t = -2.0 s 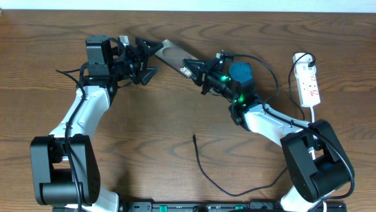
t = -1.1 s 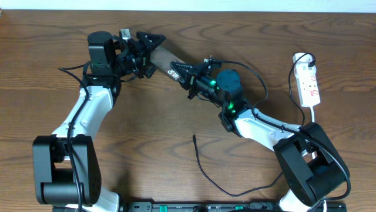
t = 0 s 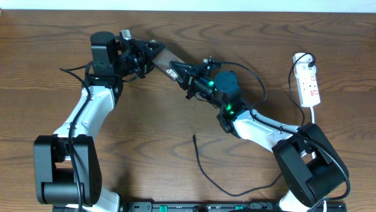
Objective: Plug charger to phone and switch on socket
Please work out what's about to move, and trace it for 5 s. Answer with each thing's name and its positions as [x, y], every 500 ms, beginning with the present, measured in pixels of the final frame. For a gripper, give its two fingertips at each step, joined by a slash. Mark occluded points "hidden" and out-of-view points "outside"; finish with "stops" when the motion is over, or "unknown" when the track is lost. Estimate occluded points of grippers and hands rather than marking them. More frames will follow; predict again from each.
Galaxy smartphone: [164, 61] [164, 60] [156, 58] [137, 56] [115, 65] [106, 66] [106, 66] [106, 66] [106, 66] [106, 66] [110, 66]
black charging cable: [280, 176] [280, 176] [280, 176] [280, 176] [280, 176] [280, 176] [280, 176] [280, 176] [280, 176] [280, 176] [270, 167]
robot's left gripper: [163, 50]/[164, 45] [163, 49]/[163, 48] [161, 48]/[161, 47] [121, 44]/[121, 43] [113, 50]/[113, 49] [105, 51]/[105, 50] stops
robot's right gripper: [170, 65]/[170, 65] [170, 65]/[170, 65] [168, 59]/[165, 77] [171, 56]/[173, 74] [174, 77]/[187, 89] [176, 134]/[201, 138] [179, 136]/[204, 136] [178, 143]/[202, 142] [180, 145]/[199, 144] [186, 145]/[194, 144] [190, 142]/[190, 142]

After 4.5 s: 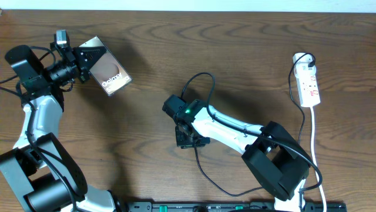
Galaxy smartphone: [106, 66] [110, 66] [113, 66] [117, 65] [119, 65] [121, 64] [124, 64] [124, 63] [126, 60] [130, 60] [130, 60]
black charging cable: [280, 176] [270, 167] [260, 158] [251, 151] [249, 149] [250, 150] [249, 150] [248, 150] [246, 147] stops
robot's left gripper: [105, 51]/[105, 50] [105, 51]/[105, 50] [105, 51]/[105, 50] [120, 49]/[120, 49] [120, 49]/[120, 48] [120, 49]/[120, 48] [127, 49]/[127, 48] [126, 48]/[126, 47] [125, 44]/[125, 44] [132, 45]/[132, 44] [132, 45]/[132, 44]
robot's right gripper: [186, 145]/[194, 144] [190, 142]/[190, 142] [160, 113]/[160, 113] [153, 107]/[153, 107] [152, 107]/[152, 107] [153, 109]/[153, 109] [154, 108]/[154, 108] [151, 103]/[151, 103] [149, 97]/[149, 97] stops

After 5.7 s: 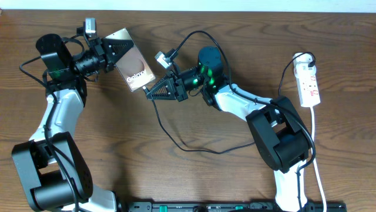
robot's right gripper: [148, 96]/[148, 96] [148, 97]/[148, 97] [149, 97]/[149, 97] [148, 97]/[148, 97] [149, 97]/[149, 97] [149, 96]/[149, 96] [148, 94]/[148, 94] [148, 93]/[148, 93] [147, 90]/[147, 90] stops

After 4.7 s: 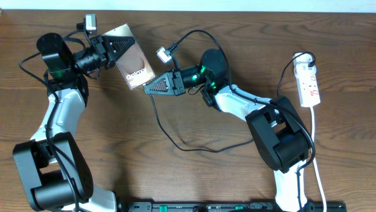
Galaxy smartphone: [130, 57] [129, 56] [129, 55] [128, 55] [126, 58] [124, 60] [123, 62] [122, 63] [123, 67] [128, 78] [131, 94]
black charging cable: [244, 144] [244, 144] [243, 144] [243, 144] [242, 143] [241, 143] [241, 143] [240, 143] [241, 144] [243, 148] [246, 153]
robot's left gripper: [134, 41]/[134, 41] [134, 40]/[134, 40] [133, 40]/[133, 39] [133, 40]/[133, 39] [133, 44]/[133, 44] [129, 45]/[129, 45] [131, 49]/[131, 49] [127, 48]/[127, 48] [127, 51]/[127, 51] [129, 66]/[129, 65] [124, 90]/[125, 89]
robot's right gripper: [146, 89]/[146, 89] [146, 87]/[146, 87] [145, 86]/[145, 86] [145, 86]/[145, 86] [145, 75]/[147, 74] [145, 76]/[147, 74] [151, 75]/[152, 71] [159, 73]/[163, 74] [164, 82]/[176, 85] [183, 75]/[207, 76] [189, 73]/[216, 73]

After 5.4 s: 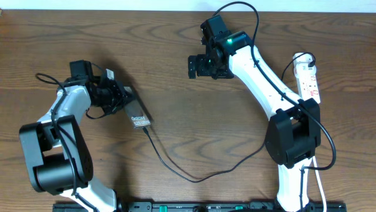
Galaxy smartphone: [135, 108] [135, 110] [134, 112] [133, 114] [133, 115] [134, 115] [136, 115] [138, 115] [141, 116] stops
black charging cable: [247, 157] [247, 157] [246, 158] [246, 158] [246, 159] [247, 159] [248, 161] [249, 163] [251, 164] stops
robot's left gripper: [133, 98]/[133, 97] [133, 101]/[133, 100] [131, 105]/[132, 104] [130, 107]/[131, 106] [130, 108]/[131, 107] [131, 108]/[132, 107] [131, 109]/[134, 106] [131, 110]/[135, 107] [132, 112]/[137, 107] [131, 115]/[136, 109] [130, 116]/[136, 110]

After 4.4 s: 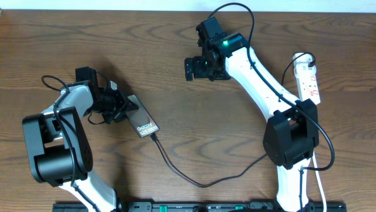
robot's left gripper: [131, 114]/[136, 108] [130, 116]/[136, 110] [129, 116]/[136, 110] [126, 117]/[133, 110] [109, 95]/[125, 86] [112, 86]/[134, 79] stops
robot's right gripper: [187, 76]/[213, 76] [187, 76]/[213, 76] [187, 76]/[213, 76] [187, 76]/[214, 76] [190, 76]/[216, 76] [276, 28]/[300, 42] [326, 49]/[351, 66] [313, 73]/[337, 85] [313, 67]/[337, 75] [300, 73]/[319, 82] [300, 73]/[318, 80]

